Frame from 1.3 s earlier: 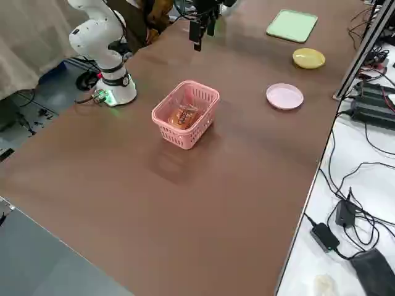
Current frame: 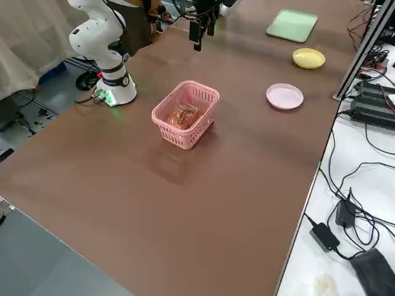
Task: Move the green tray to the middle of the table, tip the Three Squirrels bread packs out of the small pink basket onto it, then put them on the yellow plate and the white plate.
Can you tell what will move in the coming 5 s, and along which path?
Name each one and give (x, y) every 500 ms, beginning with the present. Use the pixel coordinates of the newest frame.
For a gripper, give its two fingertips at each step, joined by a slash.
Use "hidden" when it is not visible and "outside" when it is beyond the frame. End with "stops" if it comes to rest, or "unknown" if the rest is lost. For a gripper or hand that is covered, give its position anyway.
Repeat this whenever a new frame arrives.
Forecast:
green tray: (292, 26) (292, 26) (292, 26) (292, 26) (287, 30) (283, 34) (267, 43) (251, 52) (239, 60) stops
robot's left gripper: outside (310, 13)/(310, 8) (305, 16)/(305, 11) (303, 17)/(303, 14) (303, 18)/(303, 17) (291, 21)/(291, 20) (277, 23)/(277, 22) (265, 33)/(265, 33) (257, 42)/(257, 42) (265, 39)/(268, 37) (293, 9)/(297, 5)
robot's right gripper: (198, 50)/(210, 36) (198, 50)/(210, 36) (198, 50)/(210, 36) (197, 50)/(209, 36) (197, 50)/(209, 36) (196, 50)/(209, 36) (195, 51)/(207, 37) (193, 52)/(206, 38) (195, 57)/(207, 43) (202, 73)/(210, 60) (202, 79)/(210, 68)

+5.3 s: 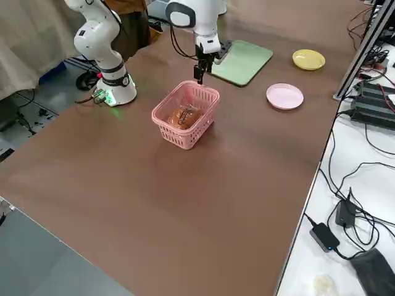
pink basket: (186, 114) (186, 114) (186, 114) (188, 111) (193, 105) (197, 99) (215, 68) (230, 43) (237, 37) (244, 31) (246, 32)
wrapped bread pack: (179, 118) (179, 118) (179, 118) (182, 115) (187, 110) (193, 105) (205, 80) (216, 59) (224, 54) (231, 49) (234, 48)
wrapped bread pack: (188, 113) (188, 113) (188, 113) (190, 109) (195, 103) (200, 97) (216, 69) (231, 46) (235, 42) (240, 38) (242, 38)
wrapped bread pack: (186, 123) (186, 123) (186, 123) (189, 120) (194, 116) (199, 111) (214, 83) (228, 60) (234, 56) (241, 51) (244, 51)
wrapped bread pack: (195, 115) (195, 115) (195, 115) (198, 111) (203, 105) (209, 99) (225, 65) (240, 38) (245, 32) (250, 26) (253, 27)
robot's right gripper: (201, 83)/(209, 72) (199, 91)/(207, 81) (198, 98)/(206, 88) (199, 99)/(203, 94) (200, 96)/(201, 95) (209, 80)/(209, 79) (226, 44)/(226, 43) (238, 20)/(238, 19) (248, 16)/(248, 15) (251, 9)/(252, 8) (253, 10)/(254, 9)

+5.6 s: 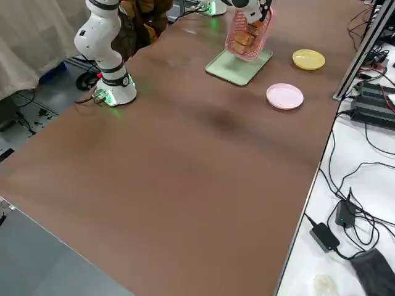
pink basket: (249, 32) (252, 30) (255, 28) (254, 27) (254, 26) (254, 26) (254, 26) (255, 27) (254, 26) (257, 24) (263, 22)
wrapped bread pack: (238, 47) (241, 47) (245, 46) (244, 46) (243, 45) (239, 49) (232, 60) (225, 68) stops
wrapped bread pack: (244, 38) (247, 38) (249, 37) (249, 38) (248, 39) (246, 43) (242, 50) (238, 56) stops
wrapped bread pack: (256, 28) (258, 30) (259, 32) (259, 34) (258, 36) (258, 38) (258, 42) (258, 44) stops
robot's right gripper: (256, 5)/(257, 4) (257, 1)/outside outside (251, 7)/(251, 6) (251, 3)/(251, 2) (248, 2)/(248, 1) (248, 6)/(248, 5) (248, 8)/(248, 7) (247, 7)/(246, 6) (249, 4)/(249, 3) (257, 7)/(257, 6)

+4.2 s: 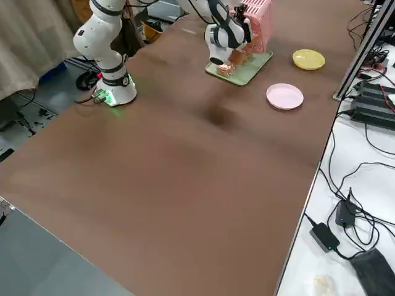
pink basket: (254, 25) (260, 23) (266, 21) (272, 19) (274, 14) (276, 10) (278, 5) (275, 9) (265, 28) (244, 54) (221, 81)
wrapped bread pack: (257, 44) (259, 45) (261, 46) (263, 47) (264, 48) stops
robot's left gripper: outside outside outside outside outside outside outside outside outside (265, 21)/(271, 17) (244, 43)/(250, 37)
robot's right gripper: (246, 6)/(245, 5) (253, 6)/(253, 5) (257, 4)/(257, 3) (261, 0)/outside (266, 3)/(266, 2) (267, 1)/outside outside outside outside (251, 32)/(251, 30) (218, 69)/(218, 68)

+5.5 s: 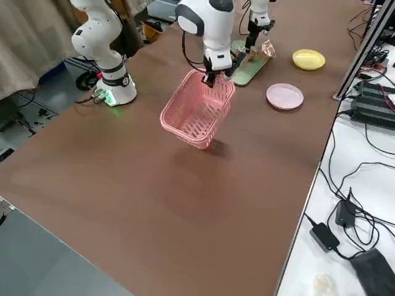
pink basket: (198, 109) (197, 117) (195, 125) stops
wrapped bread pack: (248, 52) (247, 52) (246, 51) (245, 49) (244, 47) stops
robot's left gripper: (247, 52)/(252, 46) (247, 60)/(252, 52) (246, 59)/(251, 50) (243, 56)/(249, 46) (244, 54)/(249, 43) (254, 47)/(259, 36) (259, 39)/(262, 29) (250, 56)/(252, 48) (250, 69)/(253, 61) (244, 73)/(248, 66) (236, 75)/(240, 66)
robot's right gripper: (211, 86)/(212, 85) (211, 100)/(212, 99) (205, 106)/(211, 99) (216, 87)/(227, 73) (218, 47)/(231, 32) (208, 47)/(221, 34) (207, 44)/(221, 32) stops

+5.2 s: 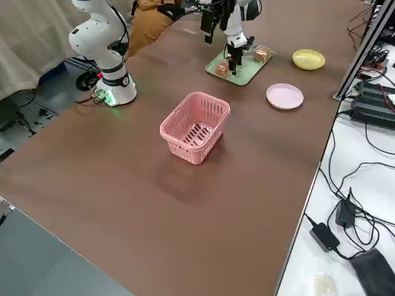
wrapped bread pack: (235, 59) (233, 59) (232, 58) (231, 57) (231, 56) (230, 56) (230, 56) (230, 56) (230, 56) (240, 58) (249, 60)
robot's left gripper: (234, 74)/(239, 65) (228, 74)/(233, 65) (224, 74)/(230, 64) (225, 70)/(230, 61) (236, 51)/(241, 40) (236, 54)/(240, 43) (234, 53)/(235, 44) (231, 56)/(231, 48) (231, 60)/(230, 52) (235, 60)/(235, 54) (251, 61)/(249, 57)

